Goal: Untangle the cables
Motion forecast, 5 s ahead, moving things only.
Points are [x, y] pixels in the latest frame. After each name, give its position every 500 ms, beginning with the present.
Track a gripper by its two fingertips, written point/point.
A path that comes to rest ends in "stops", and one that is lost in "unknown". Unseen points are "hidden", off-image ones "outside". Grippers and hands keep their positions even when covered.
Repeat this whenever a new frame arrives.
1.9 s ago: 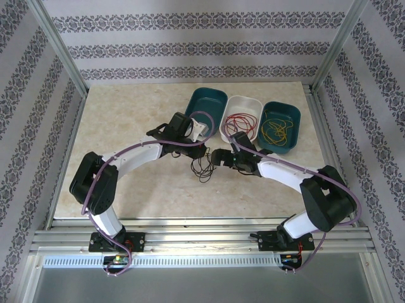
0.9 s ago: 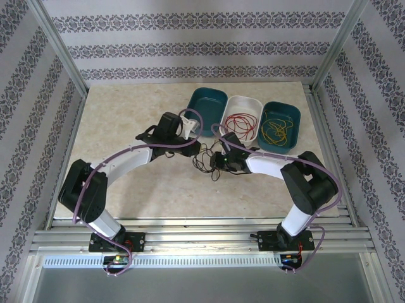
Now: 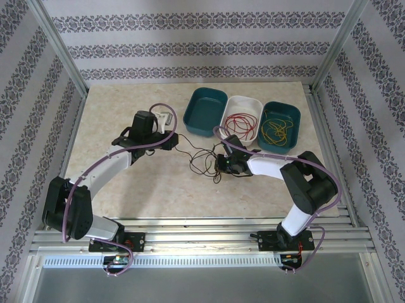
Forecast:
black cable: [196, 155] [191, 152] [185, 148] [178, 147] [166, 145] [148, 136] [166, 108] [200, 90] [206, 95] [213, 101] [209, 111]
robot's left gripper: [178, 138]/[178, 138] [172, 138]/[172, 138] [161, 135]/[161, 135] [156, 132]/[156, 132] [150, 124]/[150, 124] [138, 115]/[138, 115] [157, 90]/[157, 90] [196, 71]/[196, 71] [197, 72]/[197, 72] [213, 78]/[213, 78] [214, 96]/[214, 96]
robot's right gripper: [217, 166]/[219, 166] [218, 165]/[219, 165] [215, 159]/[217, 159] [222, 166]/[226, 167] [225, 168]/[225, 168] [225, 168]/[226, 168] [223, 163]/[226, 163] [226, 158]/[232, 159] [231, 155]/[237, 157] stops

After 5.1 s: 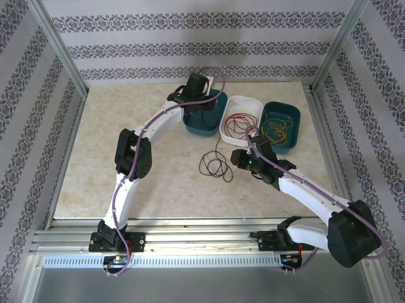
robot's left gripper: [212, 101]/[212, 101] [199, 99]/[199, 99] [194, 102]/[200, 102] [180, 100]/[201, 101] [177, 121]/[198, 123] [191, 155]/[206, 158] [196, 163]/[203, 165] [197, 162]/[202, 164] [197, 163]/[198, 163] [195, 163]/[195, 163] [193, 158]/[193, 158]

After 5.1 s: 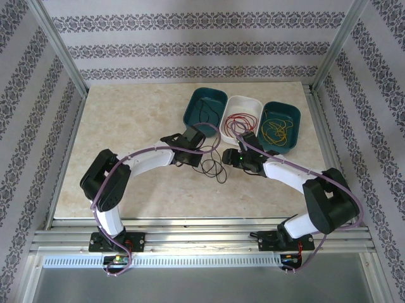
black cable: [208, 162] [208, 158] [207, 158] [207, 158] [207, 158] [203, 154] [198, 139] [201, 114] [213, 90] [211, 97] [206, 112]
robot's left gripper: [193, 157]/[193, 157] [194, 153]/[194, 153] [193, 152]/[193, 152] [192, 154]/[192, 154] [192, 153]/[192, 153] [188, 151]/[188, 151] [179, 142]/[179, 142] [183, 112]/[183, 112] [199, 92]/[199, 92] [199, 95]/[199, 95] [196, 104]/[196, 104]
robot's right gripper: [225, 157]/[236, 160] [224, 160]/[233, 163] [221, 168]/[230, 169] [220, 173]/[228, 174] [226, 174]/[228, 174] [231, 173]/[231, 173] [234, 173]/[234, 173] [234, 171]/[235, 171] stops

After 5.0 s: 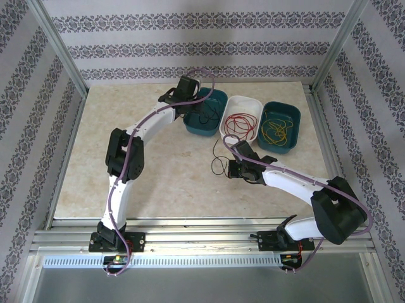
black cable: [221, 160] [221, 160] [221, 160] [220, 160] [215, 161] [210, 151] [205, 142] [202, 132] [203, 122] [203, 114] [204, 117]
robot's left gripper: [196, 105]/[196, 105] [193, 114]/[196, 115] [187, 107]/[199, 108] [171, 106]/[193, 107] [157, 110]/[180, 110] [142, 114]/[166, 113] [127, 120]/[152, 117] stops
robot's right gripper: [234, 168]/[234, 168] [234, 168]/[234, 168] [234, 168]/[234, 168] [233, 167]/[233, 167] [229, 165]/[229, 165] [221, 166]/[222, 165] [214, 148]/[215, 148] [216, 125]/[217, 125] [219, 111]/[220, 111] [216, 107]/[217, 107] [209, 113]/[211, 114]

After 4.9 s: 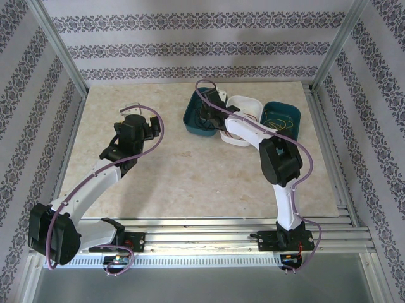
robot's left gripper: [126, 122]/[151, 118] [128, 122]/[152, 119] [128, 121]/[152, 118] [122, 125]/[147, 122] [118, 138]/[143, 136] [107, 147]/[131, 143] [114, 145]/[137, 143] [122, 145]/[144, 146] [122, 140]/[143, 141] stops
robot's right gripper: [210, 111]/[211, 111] [207, 116]/[214, 118] [211, 107]/[224, 110] [242, 124]/[263, 127] [271, 140]/[295, 147] [279, 148]/[303, 155] [280, 144]/[303, 151] [272, 142]/[294, 146] [265, 143]/[287, 145] [257, 138]/[278, 136] [256, 139]/[276, 137]

